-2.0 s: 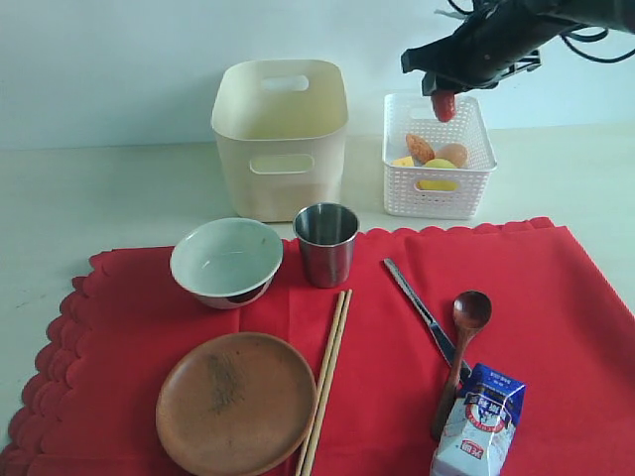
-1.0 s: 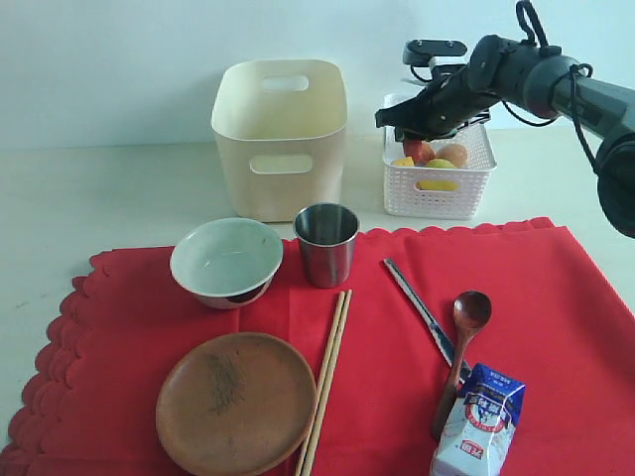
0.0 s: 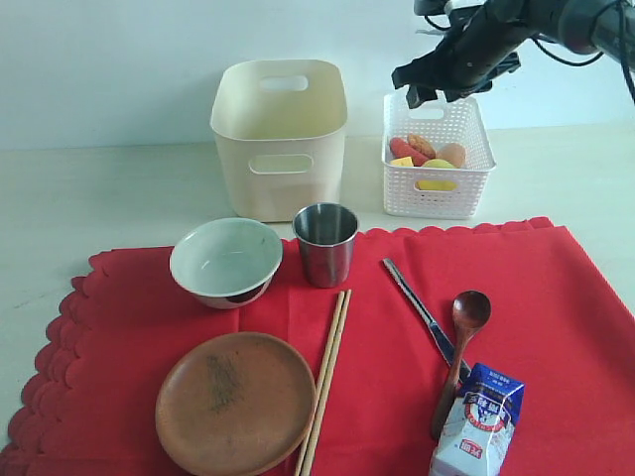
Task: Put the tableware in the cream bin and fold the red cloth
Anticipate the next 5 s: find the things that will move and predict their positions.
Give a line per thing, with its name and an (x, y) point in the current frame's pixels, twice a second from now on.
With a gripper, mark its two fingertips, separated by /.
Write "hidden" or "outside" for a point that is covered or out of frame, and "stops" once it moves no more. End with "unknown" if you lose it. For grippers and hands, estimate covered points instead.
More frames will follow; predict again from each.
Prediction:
robot's right gripper: (409, 103)/(447, 98) (425, 93)/(463, 88) (433, 82)/(475, 77) (458, 93)/(505, 88) (516, 149)/(571, 144) (574, 221)/outside (575, 288)/outside (515, 289)/(573, 284) (482, 393)/(560, 375) (431, 439)/(553, 427) (411, 419)/(532, 427)

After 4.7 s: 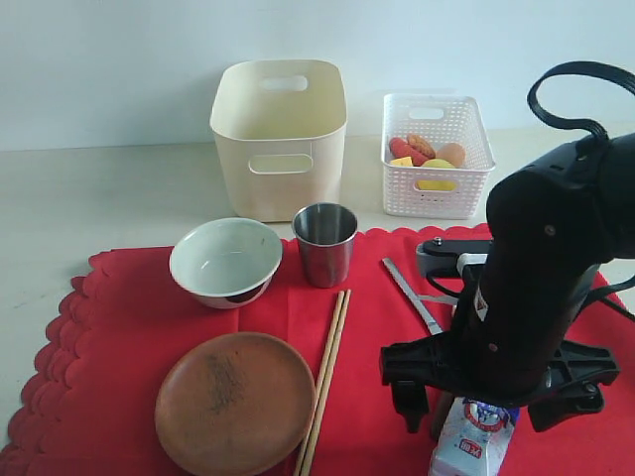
blue and white milk carton: (477, 423) (477, 423) (477, 423) (475, 423) (488, 412) (542, 344) (535, 193) (501, 71) (465, 97) (453, 112) (441, 127)
wooden spoon: (458, 361) (458, 361) (458, 361) (446, 355) stops
robot's right gripper: (413, 423)/(533, 422) (409, 426)/(529, 438) (405, 430)/(520, 447) (433, 441)/(496, 449) (442, 429)/(505, 432) (493, 366)/(557, 349) (490, 216)/(551, 190) (464, 94)/(517, 79) (436, 111)/(476, 106) (416, 127)/(452, 122) (413, 134)/(447, 129)

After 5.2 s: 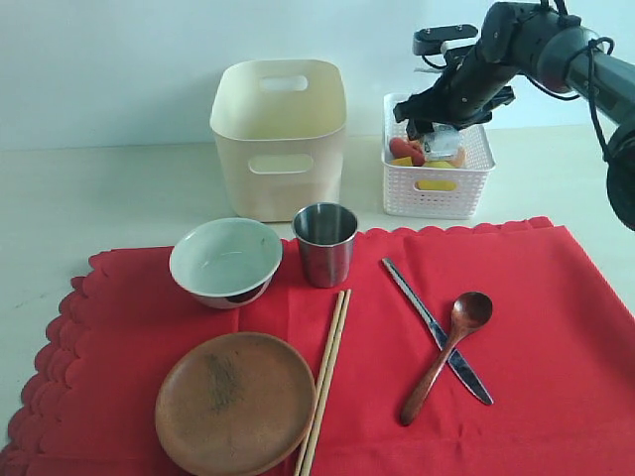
steel cup: (325, 244) (325, 244) (325, 244) (325, 244) (325, 244) (325, 244) (325, 244) (325, 244) (329, 241) (332, 232) (325, 157)
robot's right gripper: (409, 135)/(451, 128) (406, 107)/(463, 98) (444, 81)/(466, 77) (460, 51)/(474, 50) (460, 67)/(471, 66) (416, 122)/(426, 121) (377, 182)/(394, 178) (345, 226)/(370, 212) (338, 247)/(359, 238) (345, 225)/(347, 224) (344, 143)/(347, 142)

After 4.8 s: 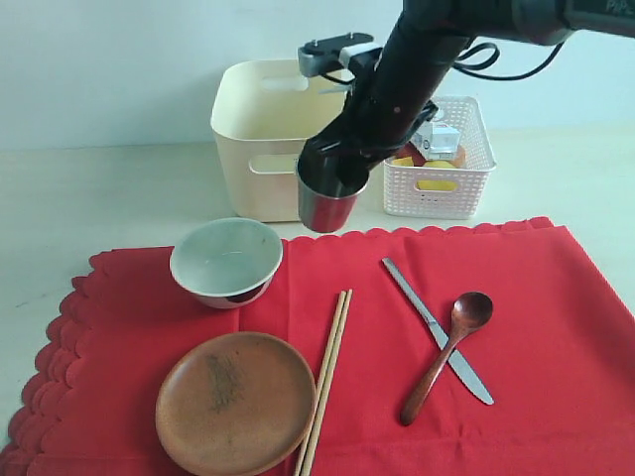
steel cup: (330, 190) (319, 118) (308, 46) (314, 99) (313, 115) (298, 148) (306, 151) (307, 151) (307, 151) (307, 151) hidden
robot's right gripper: (343, 182)/(346, 181) (346, 94)/(349, 93) (325, 28)/(328, 27) (333, 87)/(336, 86) (326, 112)/(329, 111) (311, 109)/(341, 99) (318, 71)/(350, 59) (318, 68)/(352, 60) (299, 68)/(334, 65) (274, 133)/(309, 126) (271, 223)/(304, 211)

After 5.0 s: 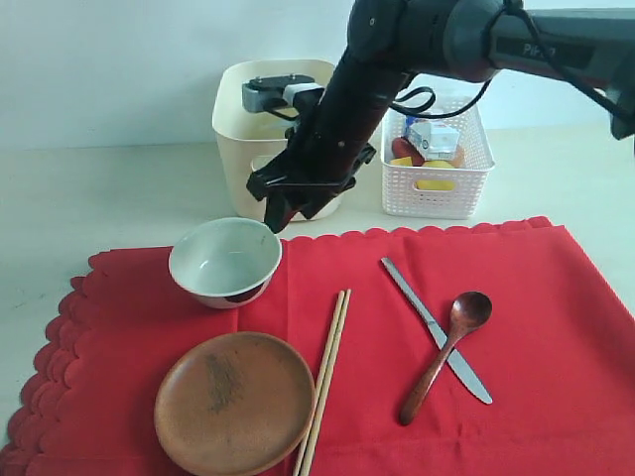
steel cup: hidden hidden hidden hidden hidden (307, 151) (307, 151) (307, 151) hidden (311, 137) (311, 137)
pale green bowl: (226, 263) (226, 263) (228, 258) (229, 253) (261, 163) (293, 72) (321, 59) (304, 83) (289, 117) (295, 154) (297, 162)
robot's right gripper: (269, 226)/(302, 213) (261, 241)/(295, 225) (267, 262)/(278, 259) (267, 237)/(270, 236) (258, 136)/(262, 135) (333, 59)/(337, 58) (362, 45)/(365, 44) (337, 66)/(340, 66) (306, 98)/(310, 96) (293, 116)/(325, 98) (294, 56)/(329, 37)

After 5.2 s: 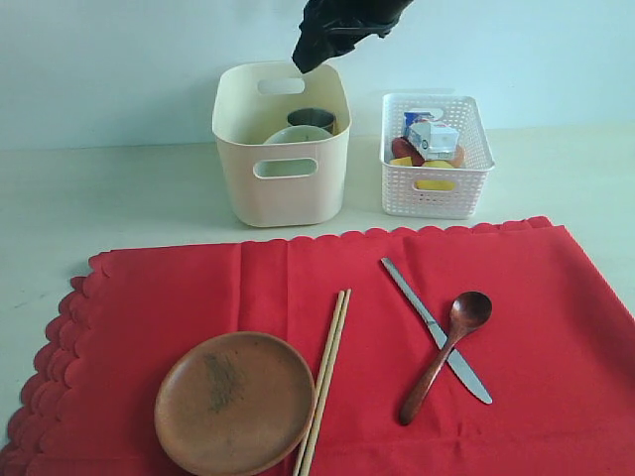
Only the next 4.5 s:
brown wooden plate: (236, 404) (236, 404) (236, 404) (236, 404) (236, 404) (245, 402) (259, 379) (265, 278) (271, 176) (276, 95)
wooden chopstick: (319, 387) (319, 387) (319, 387) (319, 387) (319, 387) (327, 386) (337, 386) stops
wooden chopstick: (326, 387) (326, 387) (326, 387) (326, 387) (326, 387) (335, 386) (345, 386) stops
robot's right gripper: (298, 65)/(333, 47) (302, 82)/(339, 70) (289, 231)/(316, 214) (269, 339)/(298, 321) (267, 361)/(295, 347) (294, 361)/(296, 359) (294, 322)/(297, 320) (307, 245)/(311, 244) (311, 113)/(314, 114) (331, 24)/(335, 26)

